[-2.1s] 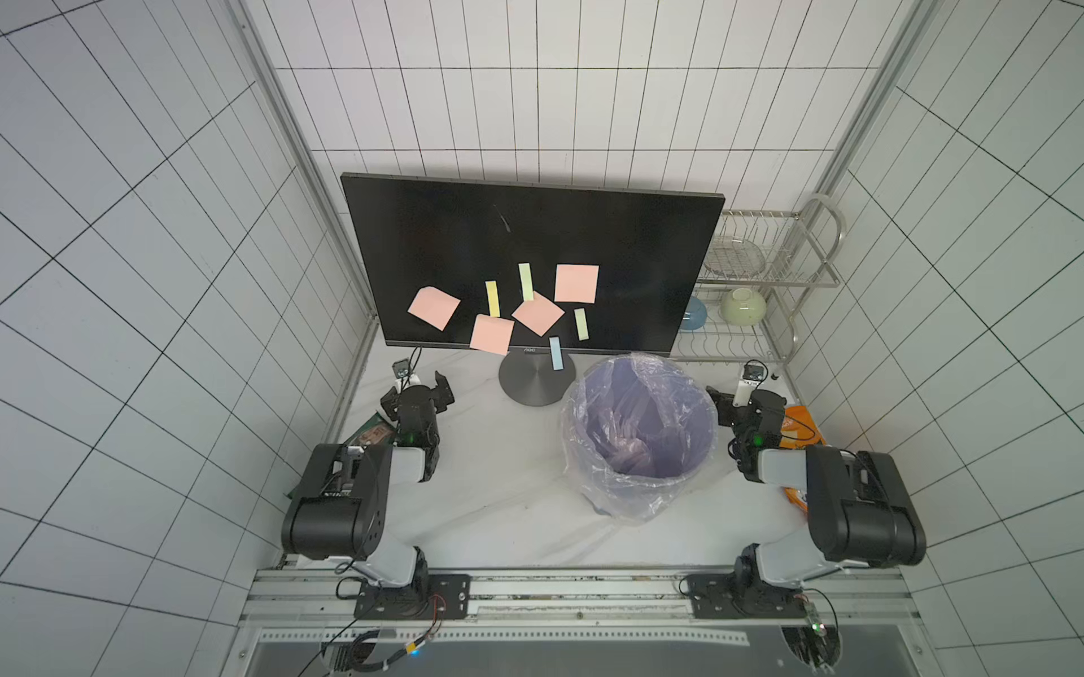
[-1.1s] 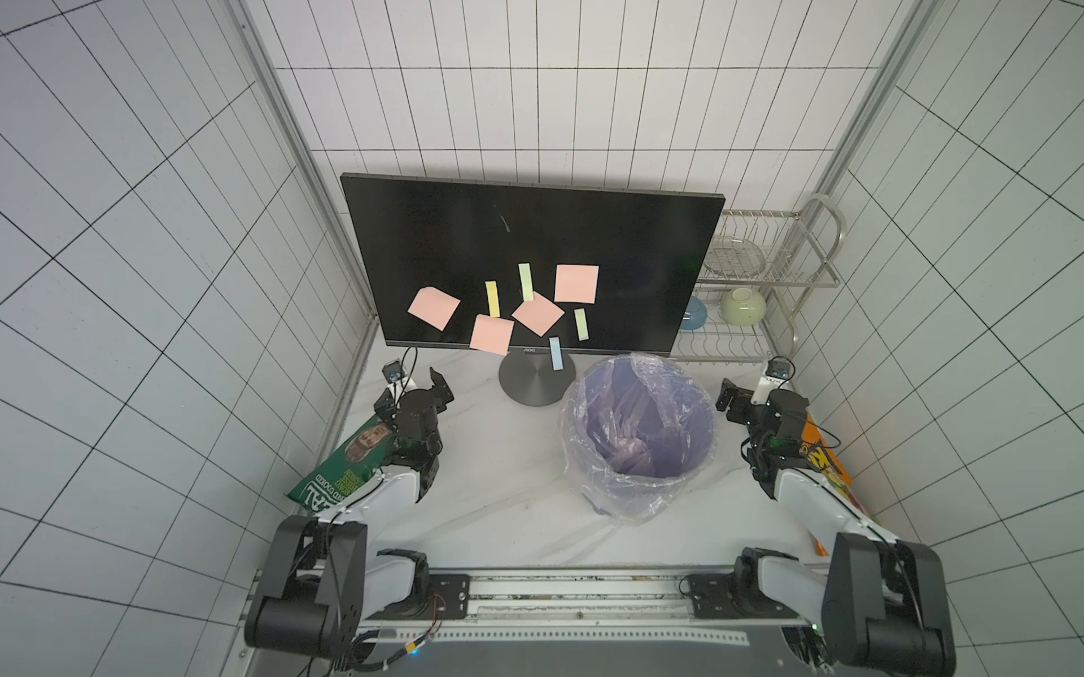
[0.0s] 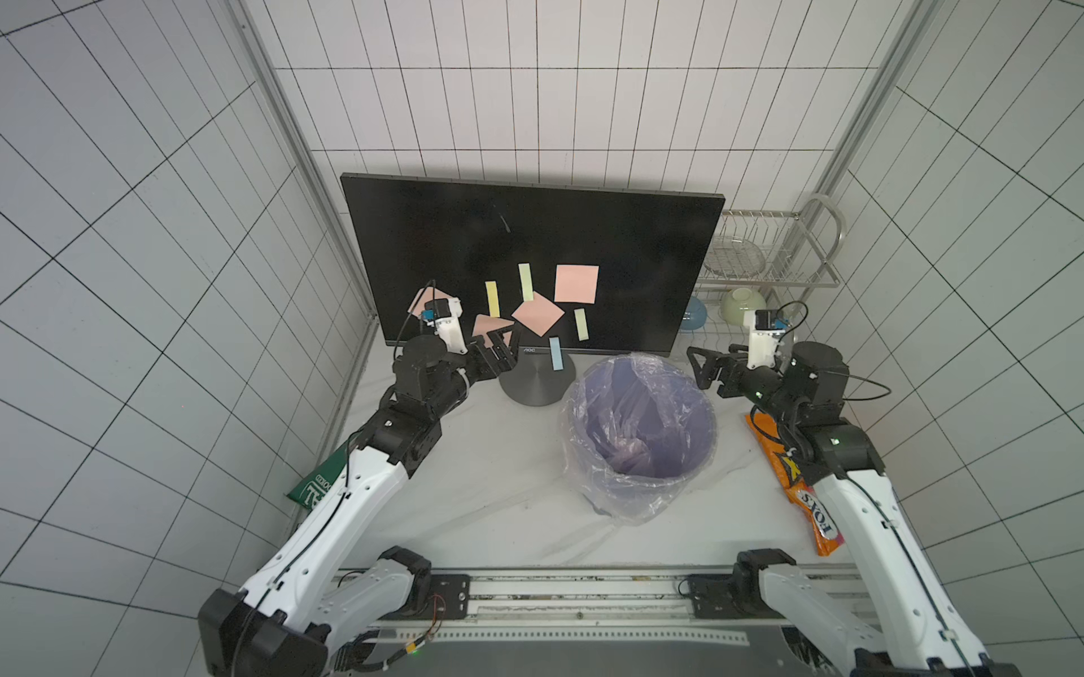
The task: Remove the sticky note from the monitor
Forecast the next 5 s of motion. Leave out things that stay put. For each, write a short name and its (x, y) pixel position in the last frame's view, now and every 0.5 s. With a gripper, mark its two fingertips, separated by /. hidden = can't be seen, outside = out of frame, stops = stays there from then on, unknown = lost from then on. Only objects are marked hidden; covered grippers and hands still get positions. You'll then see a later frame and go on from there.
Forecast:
pink square sticky note: (576, 283) (576, 283) (576, 283) (576, 283) (576, 283) (577, 284) (580, 288) (601, 322) (644, 418) (651, 461) (650, 460)
robot's left gripper: (483, 337)/(518, 327) (540, 321)/(569, 308) (553, 309)/(576, 294) (558, 306)/(577, 291) (560, 295)/(576, 281) (565, 288)/(569, 283) (569, 287)/(569, 286) (586, 310)/(587, 310) (630, 395)/(639, 399) (580, 354)/(618, 368) (486, 306)/(512, 294)
robot's right gripper: (689, 350)/(729, 347) (657, 354)/(693, 349) (648, 352)/(684, 344) (650, 350)/(687, 343) (651, 350)/(688, 343) (652, 349)/(690, 341) (651, 350)/(687, 341) (655, 350)/(693, 340) (679, 345)/(726, 335) (679, 349)/(725, 340) (653, 352)/(692, 345)

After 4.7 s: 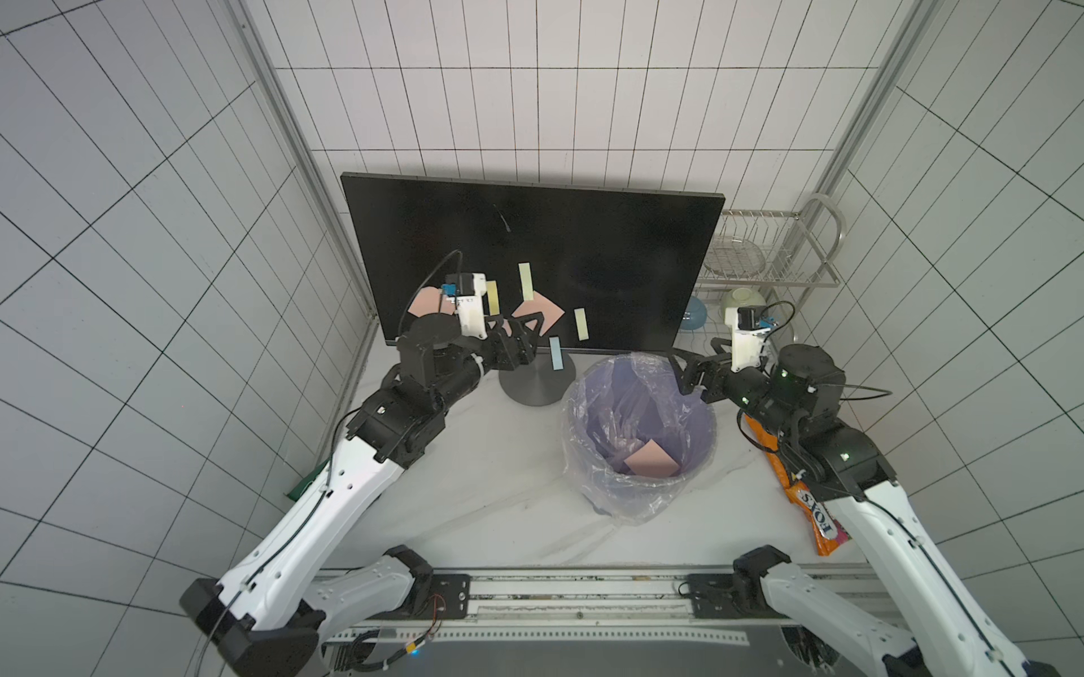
pale green sticky strip: (525, 281) (525, 281) (525, 281) (525, 281) (525, 281) (525, 281) (526, 281) (544, 290) (559, 298) hidden (604, 441)
robot's left gripper: (504, 318)/(541, 317) (508, 311)/(529, 297) (523, 299)/(543, 287) (530, 296)/(549, 285) (525, 291)/(536, 285) (528, 292)/(536, 287) (533, 295)/(535, 294) (536, 298)/(537, 297) (582, 339)/(583, 339) (628, 392)/(645, 402) (575, 343)/(606, 354)
robot's right gripper: (668, 351)/(711, 342) (652, 349)/(690, 342) (652, 351)/(690, 343) (653, 351)/(690, 343) (651, 352)/(688, 344) (651, 352)/(688, 344) (651, 352)/(688, 344) (651, 352)/(688, 344) (661, 353)/(699, 343) (685, 355)/(731, 346) (680, 356)/(726, 347)

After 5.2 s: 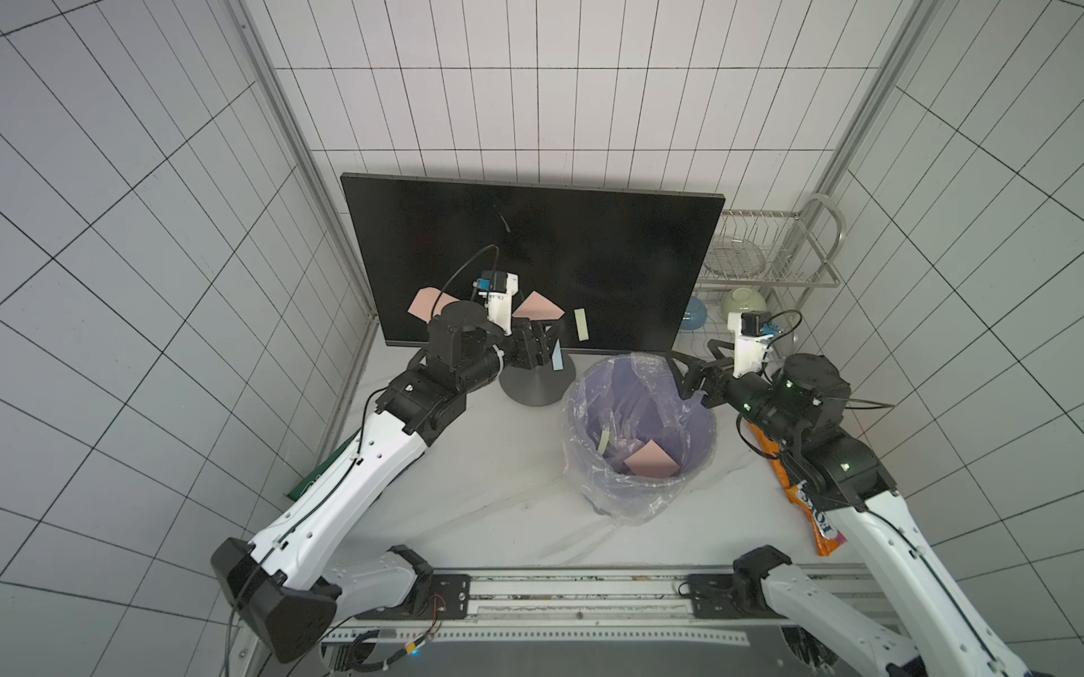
pink square sticky note: (537, 313) (537, 313) (537, 313) (537, 313) (537, 313) (537, 313) (537, 313) (538, 313) (540, 313) (566, 324) (627, 377)
robot's left gripper: (532, 322)/(563, 325) (518, 336)/(544, 328) (535, 340)/(558, 329) (540, 335)/(560, 322) (538, 331)/(557, 318) (533, 325)/(552, 314) (541, 329)/(552, 322) (546, 324)/(547, 323) (548, 327)/(549, 326) (564, 343)/(565, 342) (630, 390)/(631, 391)

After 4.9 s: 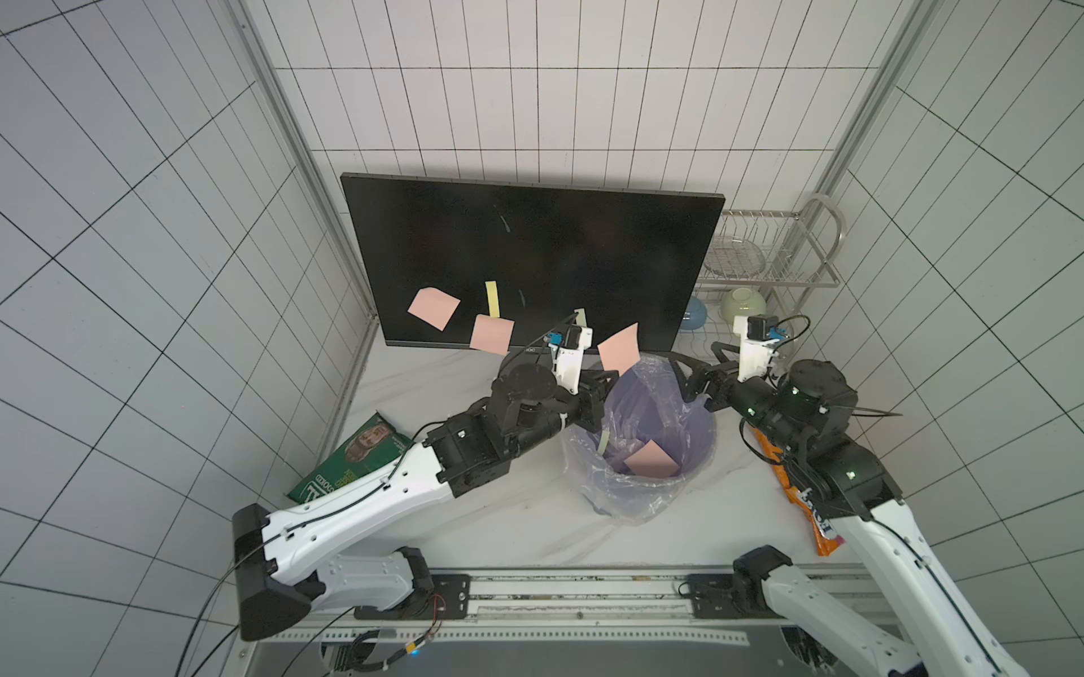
pink square sticky note: (620, 350) (645, 450) stops
yellow sticky strip: (493, 300) (493, 300) (493, 300) (493, 300) (493, 300) (493, 300) (493, 300) (493, 300) (493, 300) (518, 309) (605, 356)
robot's left gripper: (614, 374)/(615, 374) (627, 404)/(646, 417) (565, 351)/(601, 368) (487, 342)/(513, 332) (493, 331)/(512, 316) (495, 323)/(512, 309) (496, 318)/(509, 305) (496, 311)/(502, 305) (498, 309)/(498, 308) (520, 321)/(521, 321) (608, 371)/(608, 371)
robot's right gripper: (670, 355)/(712, 346) (686, 355)/(732, 345) (671, 353)/(713, 343) (658, 348)/(696, 339) (656, 349)/(693, 340) (656, 349)/(694, 340) (656, 349)/(694, 340) (654, 350)/(691, 341) (652, 350)/(688, 340) (633, 359)/(667, 343) (638, 353)/(674, 334)

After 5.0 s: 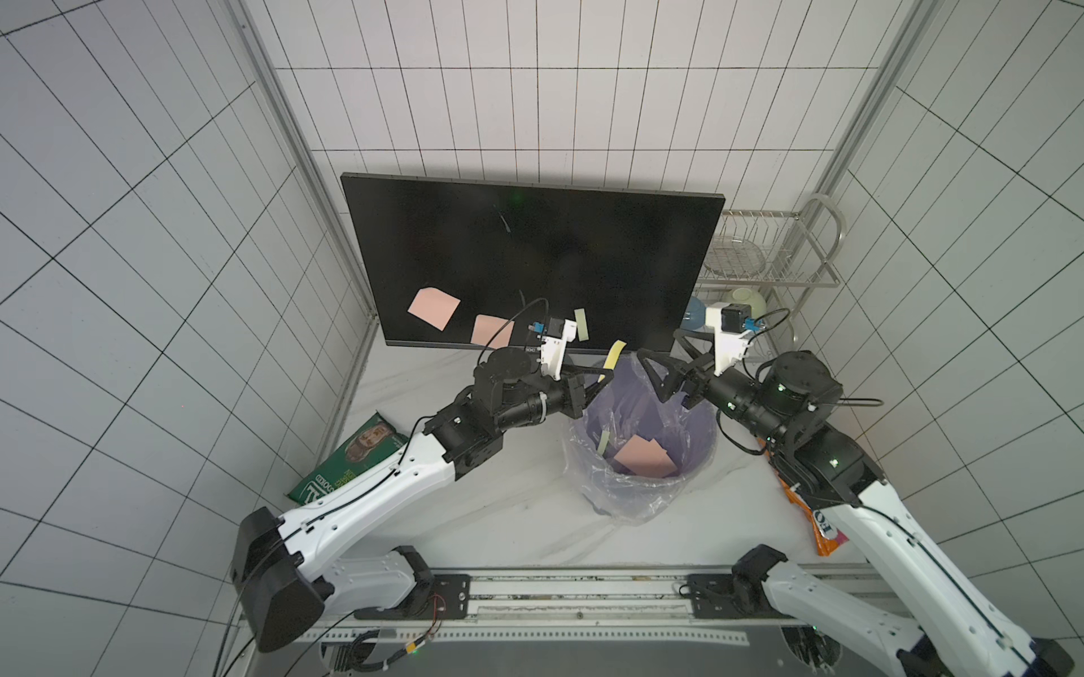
yellow sticky strip: (611, 359) hidden hidden (657, 452) stops
pink square sticky note: (434, 306) (434, 306) (434, 306) (434, 306) (434, 306) (434, 306) (434, 306) (433, 307) (431, 308) (475, 310) (591, 355)
robot's left gripper: (610, 374)/(611, 374) (625, 396)/(647, 409) (489, 335)/(523, 335) (444, 345)/(459, 326) (442, 334)/(451, 316) (443, 332)/(449, 314) (445, 323)/(448, 313) (445, 319)/(445, 318) (443, 321)/(443, 321) (462, 327)/(462, 327) (593, 375)/(593, 375)

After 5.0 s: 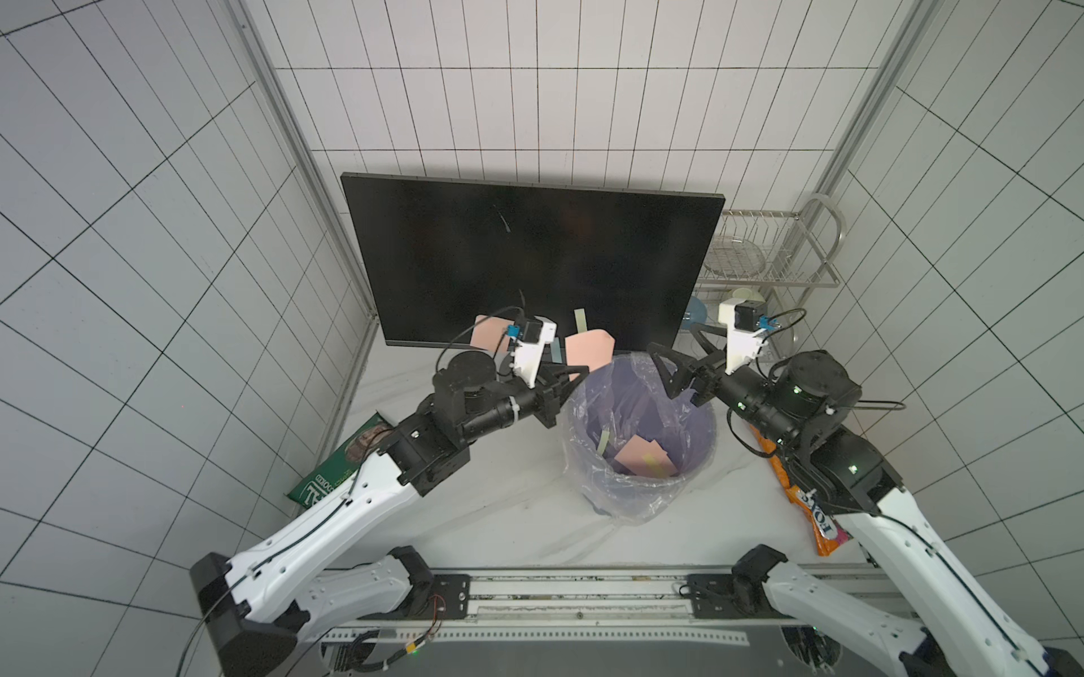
pink square sticky note: (589, 350) (620, 416) (640, 460) stops
pink square sticky note: (491, 333) (491, 333) (491, 333) (491, 333) (491, 333) (491, 333) (491, 333) (498, 336) (566, 368) (631, 436) (633, 457)
robot's left gripper: (585, 368)/(585, 369) (619, 396)/(645, 420) (492, 345)/(524, 347) (499, 360)/(518, 347) (495, 353)/(510, 337) (496, 352)/(510, 337) (496, 344)/(503, 336) (498, 341)/(499, 340) (560, 361)/(560, 362) (620, 410)/(639, 426) (568, 366)/(599, 384)
robot's right gripper: (650, 345)/(691, 327) (670, 345)/(716, 327) (656, 348)/(700, 330) (648, 348)/(689, 331) (647, 350)/(689, 332) (645, 350)/(687, 332) (646, 350)/(687, 332) (650, 350)/(692, 332) (651, 351)/(694, 333) (671, 346)/(720, 330) (650, 347)/(696, 330)

